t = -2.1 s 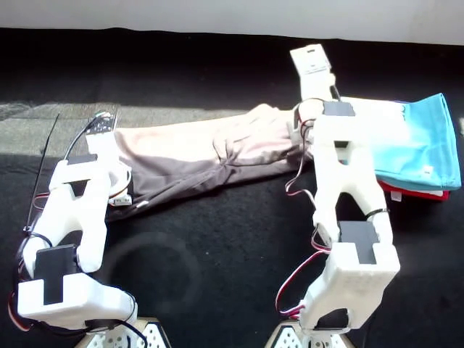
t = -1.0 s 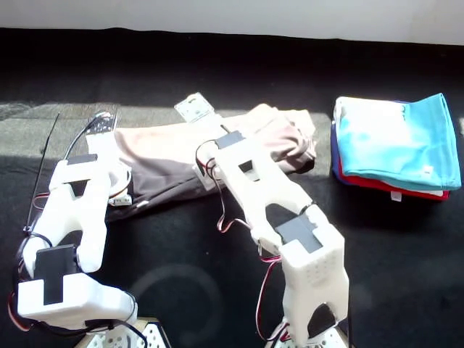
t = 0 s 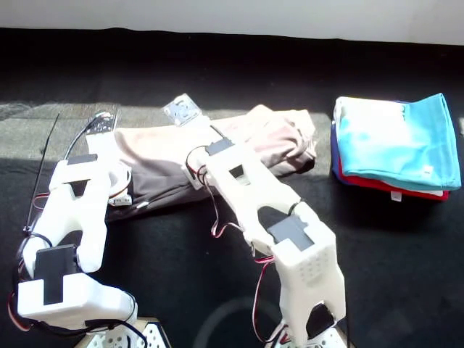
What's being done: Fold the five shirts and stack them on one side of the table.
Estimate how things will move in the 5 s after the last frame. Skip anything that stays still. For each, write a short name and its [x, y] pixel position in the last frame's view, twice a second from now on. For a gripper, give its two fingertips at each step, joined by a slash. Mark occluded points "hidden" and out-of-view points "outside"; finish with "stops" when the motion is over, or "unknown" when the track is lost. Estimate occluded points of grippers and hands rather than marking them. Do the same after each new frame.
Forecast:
gray shirt: [202, 158] [202, 159] [202, 159] [202, 159] [202, 159] [202, 159] [195, 161] [160, 169] [125, 176] [155, 165] [171, 161]
left gripper: [110, 198]/[115, 198] [110, 198]/[115, 198] [97, 190]/[112, 189] [84, 183]/[110, 179] [82, 180]/[111, 176] [89, 181]/[113, 178] [91, 181]/[110, 178] [75, 177]/[87, 176] [59, 174]/[65, 173] [155, 157]/[159, 158] [207, 146]/[213, 148]
right gripper: [207, 173]/[211, 171] [210, 186]/[214, 184] [237, 153]/[242, 151] [264, 119]/[271, 117] [289, 121]/[297, 119] [313, 146]/[321, 145] [330, 174]/[338, 173] [319, 211]/[326, 210] [307, 249]/[314, 247] stops

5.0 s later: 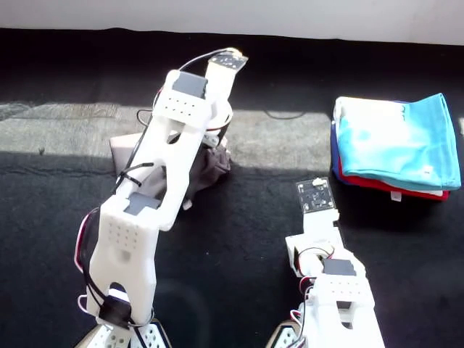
left gripper: [207, 146]/[213, 148] [191, 129]/[215, 134] [183, 150]/[205, 154] [210, 152]/[231, 157] [205, 134]/[214, 136] [173, 125]/[188, 126] [125, 149]/[139, 149] [75, 188]/[88, 185] [77, 222]/[87, 219] [78, 243]/[86, 240] [78, 243]/[86, 240]
right gripper: [307, 250]/[314, 249] [307, 250]/[314, 249] [307, 250]/[314, 249] [307, 250]/[314, 249] [307, 250]/[314, 249] [307, 241]/[314, 240] [296, 200]/[307, 198] [250, 180]/[272, 175] [212, 164]/[241, 160] [190, 158]/[221, 153] [201, 160]/[213, 157]

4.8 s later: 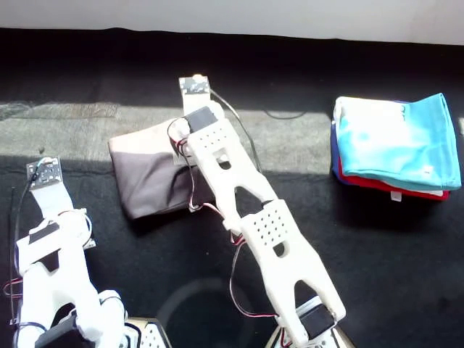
gray shirt: [175, 165] [187, 153] [240, 117] [326, 88] [388, 101] [404, 125] [410, 131] [410, 133] stops
right gripper: [193, 162]/[219, 157] [213, 144]/[218, 142] [252, 111]/[258, 109] [331, 90]/[337, 90] [405, 97]/[411, 97] [435, 120]/[440, 120] [434, 132]/[440, 133] [407, 133]/[415, 134] [379, 134]/[390, 134] [367, 133]/[378, 133] [373, 136]/[381, 136]

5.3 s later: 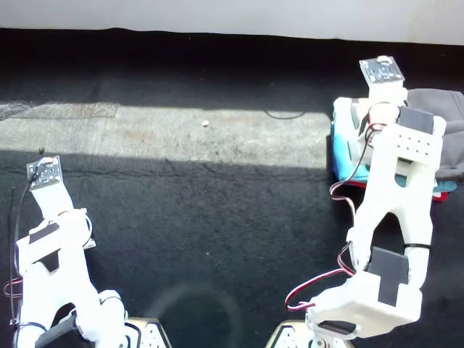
gray shirt: [410, 136] [410, 136] [408, 136] [402, 136] stops
left gripper: [78, 243]/[86, 240] [78, 243]/[86, 240] [78, 243]/[86, 240] [78, 243]/[86, 240] [78, 243]/[86, 240] [78, 243]/[86, 240] [78, 243]/[86, 240] [78, 243]/[86, 240] [78, 243]/[86, 240] [77, 242]/[85, 239] [68, 232]/[76, 229]
right gripper: [374, 144]/[381, 144] [371, 151]/[377, 151] [371, 141]/[377, 141] [358, 154]/[364, 154] [369, 148]/[375, 149] [372, 150]/[378, 150] [362, 161]/[367, 162] [384, 133]/[390, 134] [417, 131]/[423, 133] [436, 127]/[442, 130] [432, 93]/[438, 96]

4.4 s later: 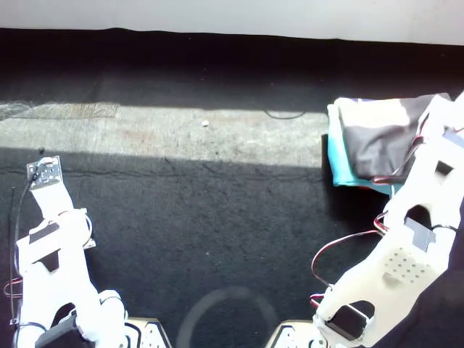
left gripper: [78, 243]/[86, 240] [69, 233]/[77, 230] [68, 226]/[76, 223] [82, 240]/[89, 237] [104, 256]/[112, 254] [119, 254]/[127, 252] [125, 257]/[132, 255] stops
right gripper: [436, 132]/[442, 134] [432, 98]/[439, 100] [401, 83]/[408, 84] [352, 139]/[360, 140] [322, 214]/[330, 216] [313, 241]/[320, 242] [312, 249]/[319, 250] stops

